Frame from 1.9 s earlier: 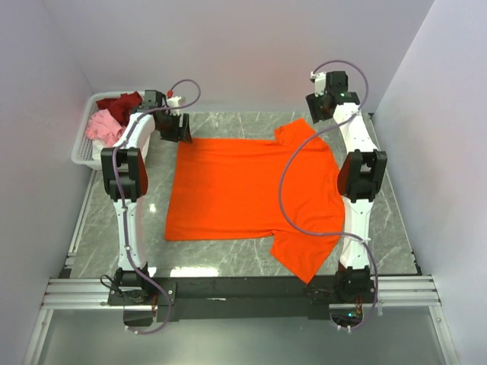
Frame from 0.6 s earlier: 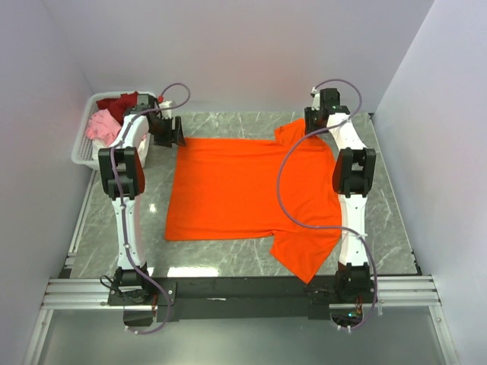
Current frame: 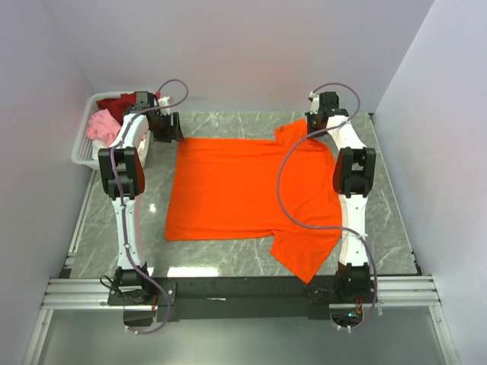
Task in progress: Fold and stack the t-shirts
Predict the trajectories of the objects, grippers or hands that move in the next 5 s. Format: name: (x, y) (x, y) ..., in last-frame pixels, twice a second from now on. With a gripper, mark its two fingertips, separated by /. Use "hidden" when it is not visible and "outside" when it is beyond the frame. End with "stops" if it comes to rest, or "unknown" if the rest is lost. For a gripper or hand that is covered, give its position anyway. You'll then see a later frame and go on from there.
robot's left gripper: (171, 142)/(183, 140) (171, 135)/(181, 136) (176, 135)/(184, 137) (179, 135)/(185, 137) (183, 138)/(184, 138) (183, 134)/(183, 134) (179, 132)/(179, 132) (175, 139)/(175, 139) (174, 149)/(174, 149) (173, 157)/(173, 157) (174, 161)/(174, 161)
robot's right gripper: (308, 137)/(308, 137) (309, 131)/(309, 131) (310, 135)/(310, 135) (311, 135)/(311, 135) (311, 135)/(311, 135) (312, 132)/(312, 132) (318, 127)/(318, 127) (319, 138)/(319, 138) (321, 150)/(321, 150) (322, 154)/(322, 154) (325, 161)/(325, 161)

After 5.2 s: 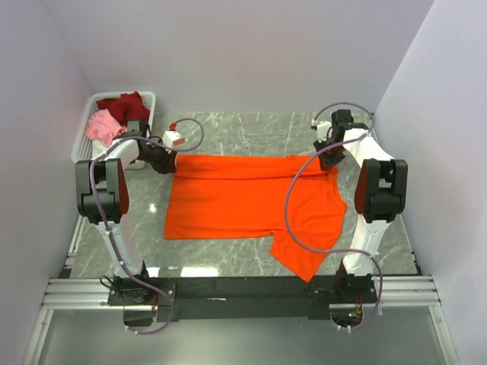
robot's left gripper: (173, 167)/(176, 171) (198, 128)/(205, 135) (278, 155)/(284, 156) (284, 148)/(290, 149) (285, 155)/(291, 156) (289, 160)/(294, 161) (293, 158)/(293, 158) (294, 158)/(294, 158) (294, 158)/(294, 158) (292, 162)/(292, 162) (289, 170)/(289, 170)
robot's right gripper: (322, 169)/(325, 168) (323, 144)/(329, 142) (321, 156)/(327, 156) (318, 155)/(324, 155) (316, 155)/(321, 155) (317, 157)/(319, 157) (317, 157)/(320, 157) (318, 157)/(325, 157) (319, 158)/(319, 158) (323, 162)/(323, 162) (323, 176)/(323, 176)

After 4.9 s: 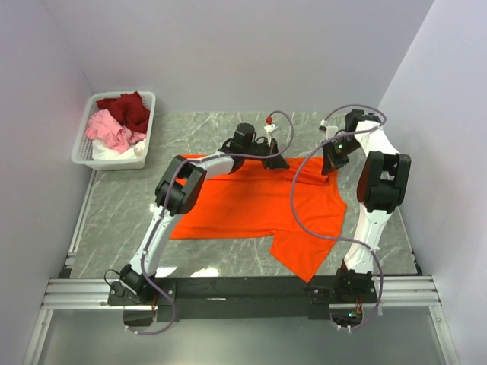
robot's left gripper: (289, 167)/(289, 167) (288, 188)/(288, 188) (265, 174)/(267, 178) (242, 162)/(246, 165) (240, 175)/(244, 178) (238, 182)/(243, 186) (219, 164)/(222, 165) (187, 161)/(190, 161) (179, 154)/(183, 154) (175, 149)/(182, 152) (170, 159)/(178, 162)
robot's right gripper: (323, 175)/(323, 175) (325, 187)/(325, 187) (326, 176)/(328, 175) (302, 175)/(305, 174) (305, 189)/(307, 188) (307, 196)/(309, 195) (315, 165)/(316, 165) (316, 166)/(317, 165) (324, 157)/(326, 156) (302, 145)/(307, 142) (280, 170)/(284, 167)

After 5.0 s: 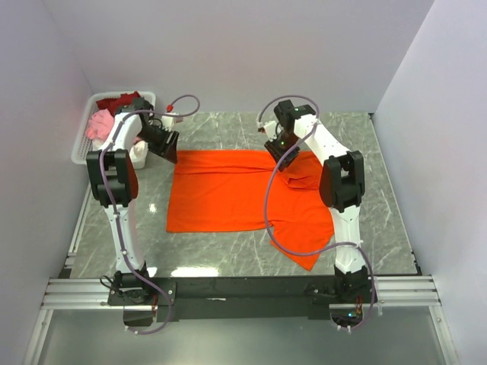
orange t-shirt: (261, 196) (261, 196) (261, 196) (261, 196) (261, 197) (261, 198) (261, 198) (261, 198) (261, 197) (259, 191) (257, 185)
robot's left gripper: (170, 159)/(178, 162) (174, 159)/(181, 164) (179, 163)/(183, 166) (180, 168)/(180, 168) (178, 164)/(179, 165) (178, 171)/(178, 171) (174, 172)/(177, 176) (183, 146)/(186, 149) (179, 163)/(182, 164) (176, 148)/(188, 152) (174, 173)/(184, 180)
robot's right gripper: (281, 171)/(285, 168) (287, 181)/(291, 178) (292, 179)/(292, 179) (294, 181)/(294, 181) (298, 181)/(298, 181) (298, 184)/(298, 184) (299, 189)/(301, 187) (322, 157)/(324, 156) (328, 162)/(330, 161) (321, 153)/(338, 144) (319, 203)/(329, 191)

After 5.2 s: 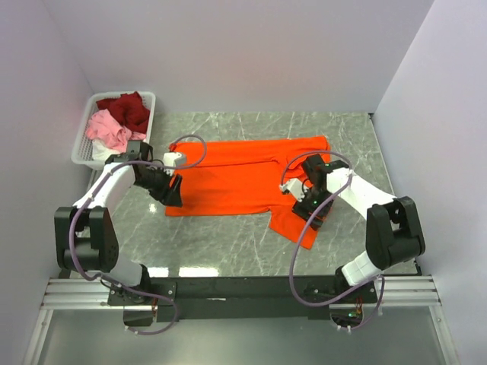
orange t-shirt: (256, 182) (256, 182) (256, 182) (256, 182) (256, 182) (256, 182) (256, 182) (256, 183) (256, 182) (256, 175) (253, 167)
robot's left gripper: (174, 198)/(182, 205) (171, 198)/(178, 205) (167, 202)/(171, 208) (167, 209)/(168, 216) (170, 217)/(171, 221) (170, 217)/(170, 217) (168, 207)/(170, 214) (169, 211)/(170, 216) (167, 208)/(167, 208) (167, 192)/(167, 192) (169, 176)/(169, 176)
robot's right gripper: (314, 229)/(321, 217) (315, 225)/(321, 216) (319, 224)/(319, 224) (318, 219)/(318, 219) (319, 220)/(319, 220) (319, 221)/(319, 221) (319, 221)/(319, 221) (319, 221)/(319, 221) (321, 215)/(321, 215) (324, 192)/(324, 192) (321, 164)/(321, 164)

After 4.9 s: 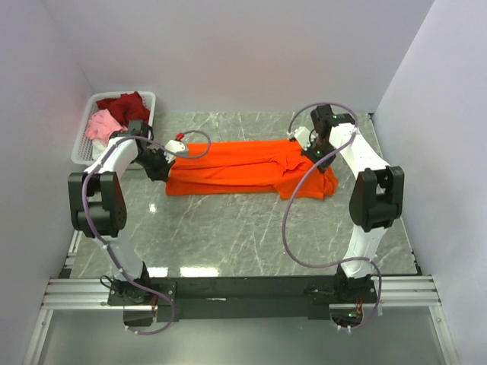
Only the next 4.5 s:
orange t-shirt: (253, 168) (252, 165) (252, 164) (252, 164) (252, 164) (252, 165) (251, 169) (250, 181) stops
robot's left gripper: (168, 180)/(168, 180) (171, 170)/(171, 170) (171, 170)/(171, 170) (165, 164)/(173, 171) (171, 179)/(178, 187) (175, 180)/(179, 191) (173, 189)/(173, 189) (166, 198)/(167, 205) (229, 181)/(230, 191) (278, 204)/(277, 214)
robot's right gripper: (322, 172)/(322, 172) (319, 162)/(319, 162) (320, 160)/(320, 160) (328, 166)/(335, 162) (322, 186)/(331, 184) (322, 188)/(330, 186) (329, 193)/(329, 193) (329, 207)/(334, 206) (322, 191)/(327, 190) (315, 204)/(322, 204)

